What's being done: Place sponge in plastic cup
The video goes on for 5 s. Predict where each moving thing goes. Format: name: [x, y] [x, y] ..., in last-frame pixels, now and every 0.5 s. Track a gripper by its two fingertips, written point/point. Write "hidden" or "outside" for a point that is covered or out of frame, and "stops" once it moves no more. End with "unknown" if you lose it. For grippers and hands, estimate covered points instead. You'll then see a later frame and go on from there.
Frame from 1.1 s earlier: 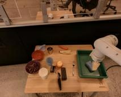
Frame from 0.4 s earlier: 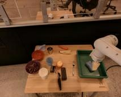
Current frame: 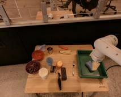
blue sponge: [90, 66] [90, 66] [90, 66] [90, 66] [90, 66] [90, 66] [90, 66] [90, 66] [90, 65] [86, 61] [75, 56]
robot's right gripper: [93, 70]/[90, 56] [93, 70]/[90, 56] [93, 70]/[90, 56] [92, 70]/[90, 57] [91, 70]/[90, 59] [92, 71]/[92, 60] [93, 72]/[93, 61] [93, 71]/[93, 64] [93, 71]/[93, 64] [88, 65]/[88, 57] [79, 61]/[77, 53]

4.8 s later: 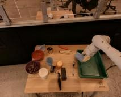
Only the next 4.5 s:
blue sponge: [80, 57] [69, 55] [62, 58] [56, 61] [54, 61] [52, 61] [51, 61] [50, 60] [50, 60] [50, 59]
robot's right gripper: [83, 62]/[82, 55] [73, 60]/[70, 52] [66, 61]/[62, 54] [61, 64]/[57, 57] [59, 65]/[55, 58] [56, 63]/[54, 59] [55, 62]/[52, 58] [54, 61]/[51, 57] [55, 63]/[50, 55] [55, 62]/[50, 54]

